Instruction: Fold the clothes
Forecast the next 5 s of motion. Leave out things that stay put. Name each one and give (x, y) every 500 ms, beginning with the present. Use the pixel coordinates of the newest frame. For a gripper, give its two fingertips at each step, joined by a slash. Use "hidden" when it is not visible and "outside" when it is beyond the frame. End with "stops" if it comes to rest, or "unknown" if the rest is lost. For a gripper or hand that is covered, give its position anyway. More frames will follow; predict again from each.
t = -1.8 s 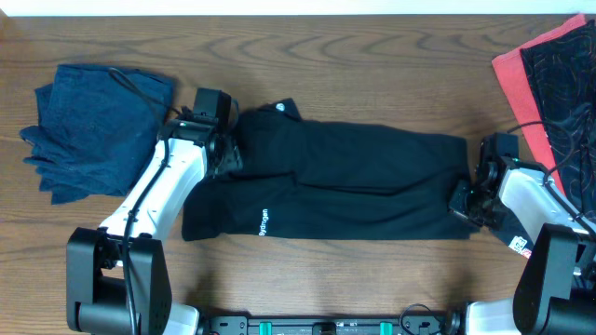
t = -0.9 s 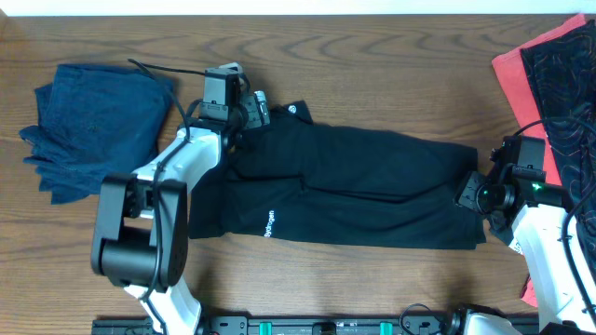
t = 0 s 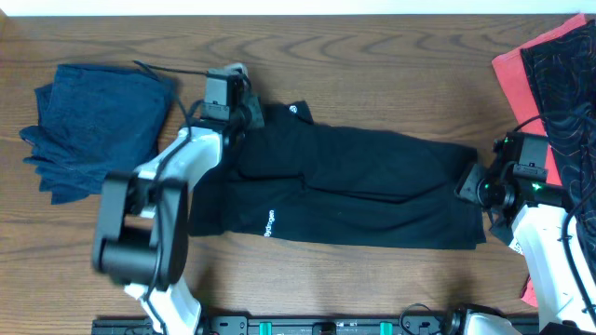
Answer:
black shirt with white logo: (331, 184) (332, 181) (333, 181) (333, 182) (333, 182) (331, 191) (328, 199) (326, 200) stops
robot's left gripper: (254, 101)/(255, 101) (251, 102)/(252, 102) (250, 109)/(250, 109) (249, 111)/(250, 111) (241, 146)/(242, 145) (220, 174)/(221, 174) (219, 170)/(220, 170) (220, 164)/(221, 163) (215, 129)/(216, 129) (215, 149)/(215, 149) (205, 192)/(226, 185)
robot's right gripper: (462, 178)/(486, 190) (461, 146)/(493, 161) (453, 140)/(482, 153) (464, 144)/(464, 144) (478, 155)/(478, 155) (495, 212)/(495, 212) (499, 208)/(499, 208) (497, 206)/(497, 206) (492, 192)/(492, 192) (500, 198)/(500, 198) (497, 208)/(497, 208)

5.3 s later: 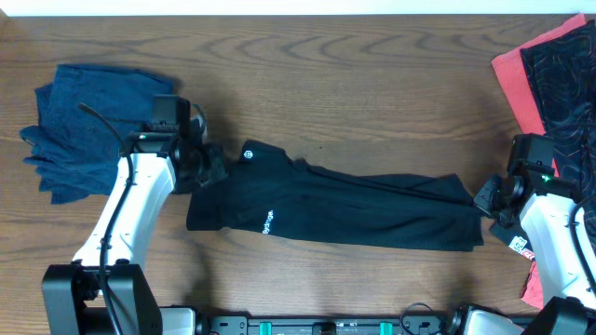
robot's left gripper: (210, 172)/(230, 164) (222, 134)/(245, 128) (238, 139)/(261, 134) (255, 145)/(256, 145) (251, 142)/(252, 142) (238, 187)/(239, 187) (228, 202)/(229, 202) (217, 189)/(218, 189) (217, 186)/(218, 186) (211, 197)/(212, 197) (208, 190)/(209, 190)
robot's right gripper: (497, 208)/(497, 208) (496, 208)/(496, 208) (496, 208)/(496, 208) (496, 208)/(496, 208) (496, 208)/(496, 208) (496, 208)/(496, 208) (496, 207)/(496, 207) (497, 208)/(500, 210) (494, 211)/(499, 214) (479, 209)/(486, 213) (467, 198)/(479, 206)

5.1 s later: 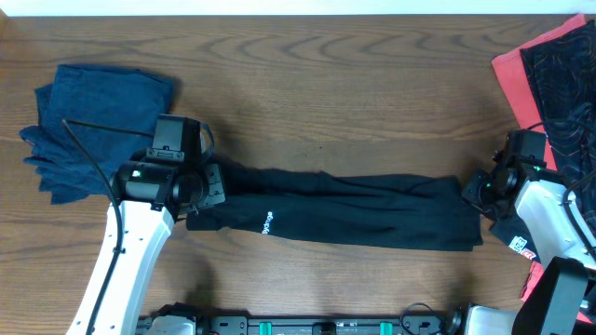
robot's right gripper: (464, 195)/(478, 204) (457, 196)/(473, 207) (458, 208)/(464, 212) (461, 209)/(466, 213) (464, 206)/(469, 209) (468, 206)/(468, 206) (477, 222)/(477, 222) (474, 242)/(474, 242) (483, 250)/(483, 250) (479, 252)/(480, 254) (475, 242)/(483, 249)

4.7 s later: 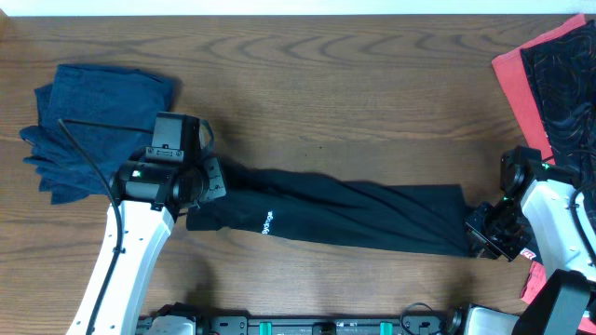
black shirt with white logo: (332, 211) (333, 211) (335, 211) (336, 211) (336, 211) (336, 211) (336, 211) (336, 213) (336, 215) (338, 210) (341, 200)
robot's left gripper: (209, 181)/(210, 181) (219, 170)/(220, 170) (262, 162)/(263, 162) (276, 180)/(281, 180) (276, 180)/(281, 180) (276, 180)/(281, 180) (276, 180)/(281, 180) (276, 180)/(282, 180) (276, 180)/(281, 180) (279, 171)/(285, 171) (289, 156)/(294, 155)
robot's right gripper: (475, 249)/(483, 255) (475, 240)/(483, 247) (476, 239)/(483, 246) (475, 241)/(484, 248) (471, 234)/(486, 247) (462, 222)/(482, 240) (455, 225)/(474, 242) (460, 231)/(460, 231) (459, 249)/(459, 249) (463, 227)/(464, 228) (467, 194)/(475, 201)

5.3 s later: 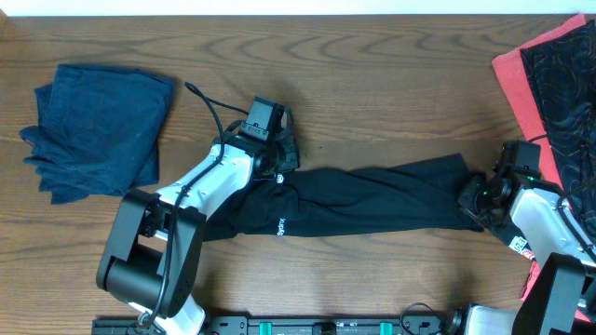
black shirt with white logo: (341, 200) (341, 200) (354, 194) (353, 193) (346, 198) (345, 201) (346, 202) (347, 202) (347, 201) (352, 201) (372, 195)
robot's left gripper: (289, 158)/(294, 158) (288, 161)/(294, 160) (288, 161)/(293, 160) (288, 161)/(293, 160) (287, 163)/(292, 163) (287, 164)/(292, 163) (287, 163)/(292, 163) (287, 164)/(292, 163) (287, 164)/(292, 163) (286, 163)/(292, 162) (251, 161)/(256, 159)
robot's right gripper: (464, 204)/(473, 211) (471, 199)/(471, 199) (474, 139)/(474, 139) (471, 135)/(471, 135) (488, 182)/(488, 182) (501, 193)/(501, 193) (490, 190)/(517, 207) (469, 188)/(504, 208) (461, 194)/(496, 209) (475, 194)/(476, 194) (486, 157)/(487, 157)

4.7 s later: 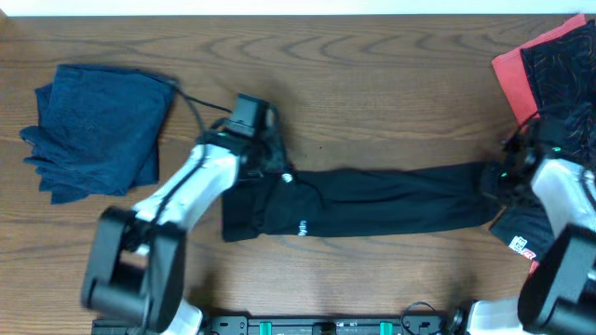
black shirt with white logo: (357, 201) (361, 197) (342, 201) (339, 203) (339, 203) (339, 203) (337, 204) (339, 203) (336, 202) (299, 196) (268, 189)
robot's left gripper: (272, 157)/(278, 156) (251, 162)/(256, 161) (250, 166)/(256, 164) (250, 168)/(255, 166) (250, 169)/(255, 167) (250, 169)/(255, 167) (238, 185)/(262, 177) (253, 207)/(279, 196) (285, 204)/(286, 204) (239, 194)/(240, 193) (208, 171)/(209, 171)
robot's right gripper: (491, 189)/(492, 190) (439, 157)/(439, 157) (375, 173)/(378, 173) (345, 179)/(369, 173) (389, 146)/(414, 145) (353, 184)/(373, 180) (338, 196)/(358, 189) (337, 194)/(358, 188) (337, 194)/(358, 187) (328, 178)/(362, 168) (344, 175)/(380, 166)

